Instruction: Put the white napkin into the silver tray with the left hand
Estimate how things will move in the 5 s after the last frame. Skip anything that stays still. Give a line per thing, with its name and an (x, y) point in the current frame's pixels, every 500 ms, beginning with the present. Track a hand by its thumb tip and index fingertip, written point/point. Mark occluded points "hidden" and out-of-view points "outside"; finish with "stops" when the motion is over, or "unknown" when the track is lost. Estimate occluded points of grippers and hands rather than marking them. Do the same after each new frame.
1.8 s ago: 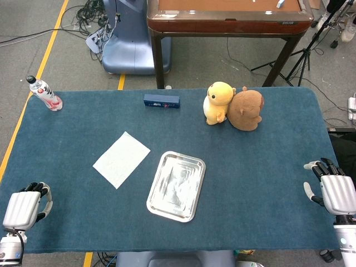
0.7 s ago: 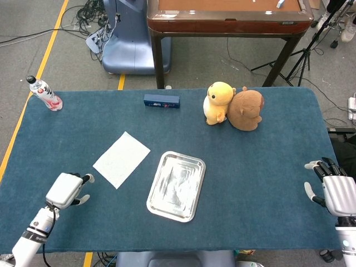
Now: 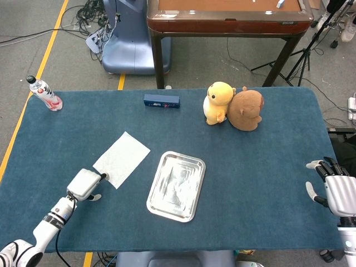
left robot hand: (100, 196)/(108, 179) (103, 193)/(110, 176) (107, 191)/(112, 175) (110, 188)/(114, 176) (111, 187)/(114, 177) stops

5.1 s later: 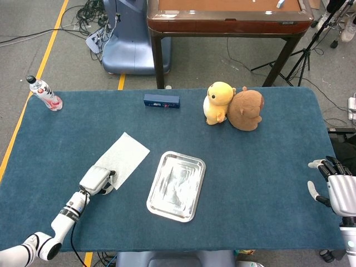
white napkin: (121, 160) (121, 160) (121, 159) (121, 159) (124, 159) (130, 166) (134, 171) (141, 176) (148, 180) (151, 182) (155, 184)
left robot hand: (112, 186)/(113, 181) (112, 186)/(113, 181) (113, 183)/(113, 180) (114, 182)/(114, 180) (116, 183)/(116, 180) (122, 189)/(122, 185) (130, 195)/(131, 192) (138, 200)/(139, 197) (145, 205)/(146, 201) (154, 208)/(156, 204) (161, 210)/(163, 207)
right robot hand: (309, 181)/(309, 165) (309, 181)/(309, 165) (309, 181)/(309, 165) (310, 181)/(309, 165) (311, 181)/(311, 164) (315, 180)/(315, 163) (318, 179)/(318, 162) (320, 179)/(321, 161) (323, 178)/(323, 161) (328, 177)/(329, 159) (332, 176)/(334, 158)

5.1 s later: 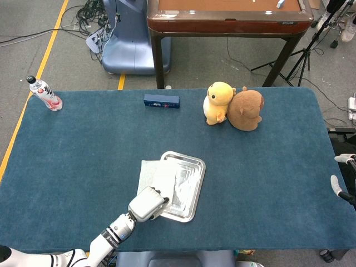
white napkin: (156, 185) (173, 186) (179, 189) (180, 187) (177, 182) stops
left robot hand: (162, 210)/(165, 207) (170, 211)/(172, 208) (171, 214)/(174, 210) (169, 212)/(172, 208) (166, 209)/(169, 205) (165, 208)/(168, 204) (166, 209)/(173, 201) (165, 209)/(177, 195) (161, 205)/(177, 186) (159, 199)/(176, 181) (157, 197)/(173, 180)

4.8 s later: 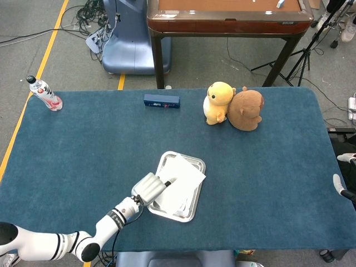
left robot hand: (158, 196)/(175, 179) (156, 199)/(169, 183) (153, 200)/(163, 186) (151, 200)/(161, 188) (154, 204)/(164, 191) (157, 206)/(166, 192) (158, 208)/(167, 194) (160, 209)/(168, 195) (161, 209)/(169, 194) (158, 205)/(168, 185) (154, 204)/(163, 185)

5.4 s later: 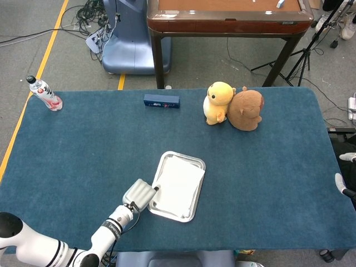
left robot hand: (152, 204)/(159, 187) (154, 205)/(160, 193) (156, 207)/(161, 196) (159, 209)/(162, 199) (160, 210)/(164, 201) (161, 211)/(165, 202) (162, 210)/(166, 202) (161, 211)/(166, 203) (158, 210)/(167, 196) (151, 207)/(168, 185) (128, 192)/(141, 166)

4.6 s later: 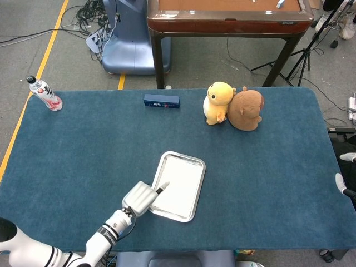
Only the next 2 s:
left robot hand: (150, 207)/(168, 183) (122, 189)/(135, 162) (90, 192)/(97, 166) (62, 196)/(65, 170) (53, 199)/(54, 174)
right robot hand: (338, 174)/(340, 157) (334, 175)/(336, 158) (327, 178)/(329, 161) (321, 181)/(322, 164) (317, 184)/(317, 167)

